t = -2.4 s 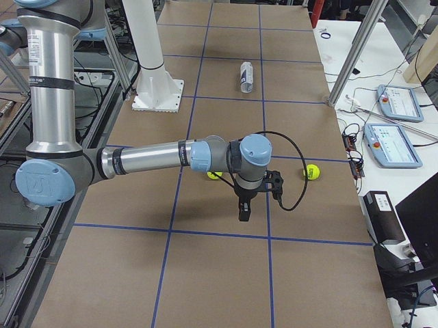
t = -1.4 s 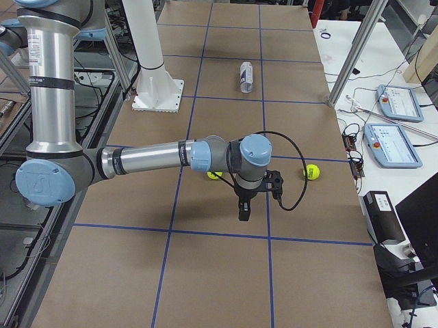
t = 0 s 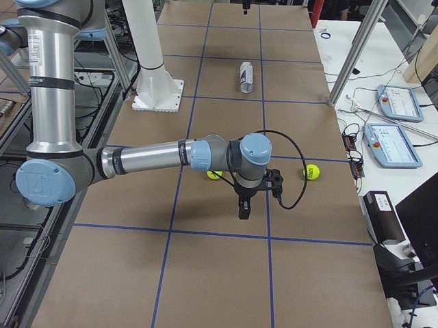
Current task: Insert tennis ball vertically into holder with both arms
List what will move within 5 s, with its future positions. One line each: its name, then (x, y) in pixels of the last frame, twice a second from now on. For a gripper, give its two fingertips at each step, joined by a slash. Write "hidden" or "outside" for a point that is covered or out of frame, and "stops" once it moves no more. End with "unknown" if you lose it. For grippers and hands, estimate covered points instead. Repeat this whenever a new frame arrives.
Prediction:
robot's left gripper: (248, 9)/(245, 15) (251, 24)/(245, 29) (253, 45)/(242, 49) (250, 62)/(237, 65) (253, 75)/(239, 78) (252, 80)/(237, 81) (256, 80)/(241, 82) (254, 83)/(239, 85) (253, 84)/(239, 86) stops

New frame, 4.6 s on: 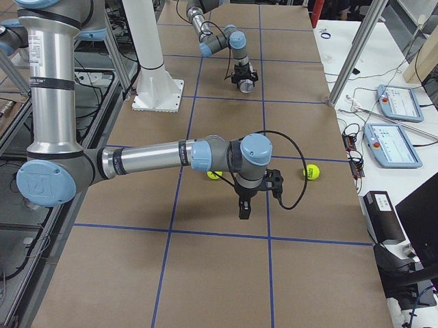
clear tennis ball can: (246, 77) (246, 77) (247, 77) (248, 76) (249, 74) (250, 73) (251, 70) (253, 67) (252, 69) (250, 71) (249, 72)
robot's left gripper: (254, 86)/(239, 88) (254, 87)/(239, 88) (254, 87)/(240, 89) (255, 90)/(241, 91) (255, 89)/(243, 91) (261, 75)/(249, 79) (265, 59)/(252, 66) (267, 53)/(254, 58) (263, 54)/(251, 59) stops
robot's right gripper: (241, 193)/(242, 216) (241, 193)/(242, 216) (241, 193)/(242, 216) (241, 193)/(242, 216) (242, 193)/(243, 215) (242, 192)/(243, 214) (246, 187)/(249, 209) (249, 163)/(253, 183) (235, 143)/(236, 161) (222, 152)/(222, 169) (219, 155)/(220, 171)

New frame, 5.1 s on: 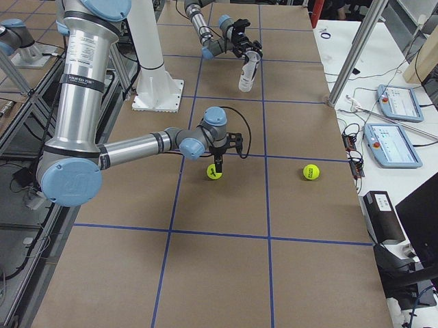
clear tennis ball can: (249, 72) (248, 73) (246, 74) (244, 76) (243, 77) (242, 79) (240, 81) (238, 83) (236, 84) stops
yellow tennis ball: (214, 172) (214, 172) (214, 172) (218, 164) (226, 146) (234, 128) (240, 96) (243, 76) (243, 69) (242, 65) (240, 63)
robot's left gripper: (262, 56)/(250, 60) (260, 57)/(248, 61) (259, 59)/(247, 63) (258, 60)/(245, 64) (255, 63)/(244, 66) (255, 64)/(243, 67) (252, 64)/(241, 68) (251, 66)/(239, 70) (248, 68)/(237, 72) (246, 69)/(233, 73) (246, 69)/(232, 73)
robot's right gripper: (219, 156)/(220, 172) (218, 161)/(219, 177) (215, 164)/(216, 179) (215, 167)/(216, 179) (219, 156)/(220, 167) (232, 128)/(233, 140) (242, 89)/(242, 100) (244, 72)/(243, 83) (245, 63)/(243, 74) (244, 59)/(242, 70) (241, 60)/(239, 70)

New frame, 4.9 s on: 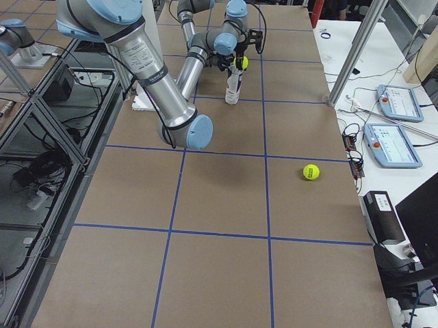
yellow tennis ball: (241, 63) (238, 63) (235, 64) (234, 80) (232, 97) stops
yellow tennis ball: (311, 172) (311, 172) (311, 172) (311, 172) (311, 172) (311, 172) (311, 172) (311, 172) (311, 172) (297, 141) (282, 111)
robot's right gripper: (242, 59)/(240, 70) (239, 60)/(237, 70) (236, 60)/(235, 71) (236, 58)/(234, 72) (246, 72)/(244, 86) (285, 121)/(284, 135) (311, 160)/(310, 173) (316, 162)/(315, 175) (312, 166)/(310, 179) (312, 163)/(311, 173) (282, 108)/(279, 118)

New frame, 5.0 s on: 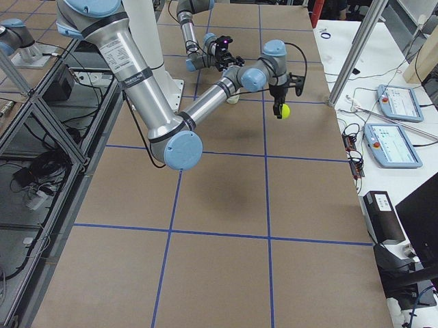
yellow tennis ball: (282, 111) (248, 72) (242, 67) (236, 65) (233, 85) stops
robot's left gripper: (244, 70)/(230, 74) (244, 70)/(230, 74) (244, 70)/(230, 74) (244, 70)/(230, 74) (244, 70)/(229, 74) (243, 60)/(228, 64) (245, 41)/(231, 45) (272, 27)/(263, 35) (288, 23)/(282, 32) (285, 14)/(284, 21) (276, 6)/(276, 11)
robot's right gripper: (282, 108)/(279, 118) (248, 68)/(244, 78) (239, 62)/(235, 71) (238, 60)/(234, 69) (239, 57)/(234, 70) (246, 59)/(240, 72) (263, 74)/(258, 89) (273, 98)/(269, 113) (281, 116)/(278, 131) (283, 136)/(282, 152) (280, 163)/(281, 181)

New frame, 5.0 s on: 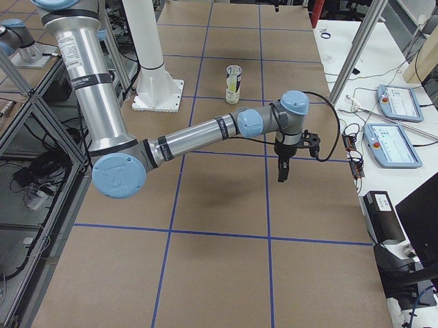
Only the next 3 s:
robot's left gripper: (276, 6)/(276, 11) (262, 3)/(264, 8) (254, 5)/(256, 9) (253, 1)/(256, 5) outside/(257, 2) outside/(258, 1) outside/(257, 1)
robot's right gripper: (280, 163)/(281, 181) (265, 181)/(266, 201) (258, 187)/(259, 207) (256, 191)/(257, 212) (256, 192)/(258, 213) (255, 192)/(258, 213) (254, 195)/(257, 216)

